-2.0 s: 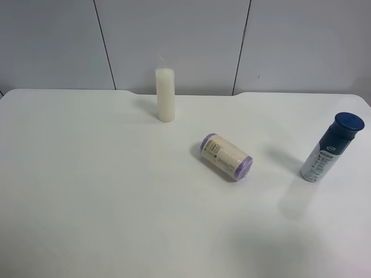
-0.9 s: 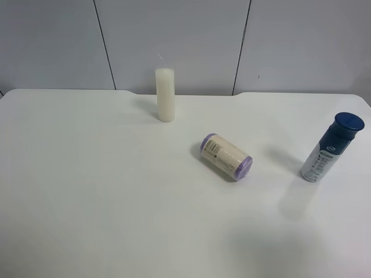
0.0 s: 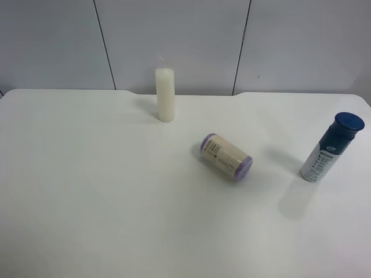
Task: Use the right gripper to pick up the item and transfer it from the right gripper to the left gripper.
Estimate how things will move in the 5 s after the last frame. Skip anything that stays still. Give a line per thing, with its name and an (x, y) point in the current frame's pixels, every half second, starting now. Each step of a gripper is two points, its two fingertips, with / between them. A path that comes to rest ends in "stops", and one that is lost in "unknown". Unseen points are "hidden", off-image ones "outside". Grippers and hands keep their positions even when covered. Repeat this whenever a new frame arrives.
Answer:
blue and white bottle: (331, 148) (331, 148) (331, 148) (331, 148) (331, 148) (331, 148) (331, 148) (332, 147) (340, 141) (338, 130) (298, 124)
right gripper: outside (357, 79)/(370, 82) (331, 109)/(370, 112) (325, 124)/(370, 126) (318, 136)/(370, 134) (316, 142)/(368, 138) (321, 145)/(361, 141) (328, 144)/(355, 142) (336, 139)/(362, 138) (335, 126)/(363, 126) (300, 118)/(324, 120)

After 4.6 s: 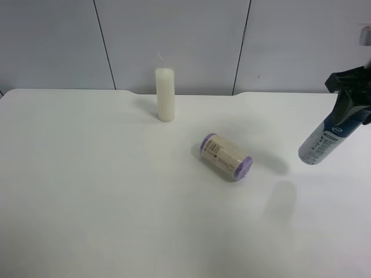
blue and white bottle: (337, 128) (293, 123) (249, 118) (221, 118) (200, 122) (178, 126) (163, 120) (151, 110) (146, 105) (138, 114) (134, 120)
left gripper: outside outside outside (5, 223)/(0, 159) (30, 217)/(20, 152) (73, 205)/(55, 140) (95, 190)/(79, 126) (111, 177)/(94, 116) (121, 175)/(100, 110) (129, 166)/(109, 105) (127, 158)/(111, 108)
right gripper: (335, 124)/(363, 124) (295, 117)/(319, 119) (256, 111)/(275, 114) (230, 110)/(247, 114) (210, 114)/(228, 117) (188, 118)/(206, 120) (175, 111)/(193, 115) (165, 99)/(184, 106) (160, 94)/(179, 101) (148, 105)/(167, 111) (141, 111)/(160, 117)

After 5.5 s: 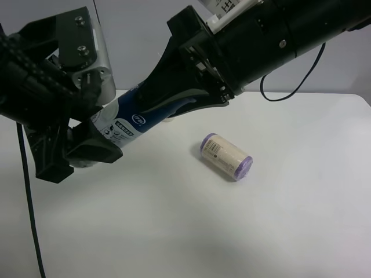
blue and white bottle: (133, 118) (132, 118) (130, 120) (130, 120) (130, 120) (130, 120) (130, 120) (131, 119) (133, 115) (134, 102) (116, 108)
left gripper: (121, 155)/(108, 117) (120, 155)/(107, 118) (117, 157)/(105, 120) (117, 158)/(105, 120) (117, 158)/(105, 120) (117, 158)/(105, 120) (117, 157)/(105, 120) (118, 156)/(106, 119) (120, 153)/(108, 115) (121, 142)/(109, 106) (109, 141)/(95, 113)
right gripper: (139, 109)/(159, 115) (139, 109)/(159, 115) (118, 100)/(172, 118) (138, 140)/(189, 146) (220, 151)/(257, 144) (346, 115)/(370, 119) outside outside outside outside outside

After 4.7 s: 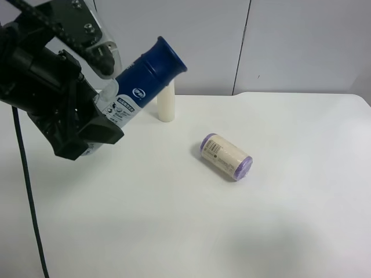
blue and white bottle: (134, 96) (106, 114) (79, 132) (62, 145) (64, 150) (66, 153) stops
left gripper: (122, 136)/(109, 102) (102, 144)/(87, 120) (83, 153)/(66, 138) (71, 160)/(53, 151) (76, 160)/(50, 155) (71, 143)/(27, 144) outside outside outside outside outside

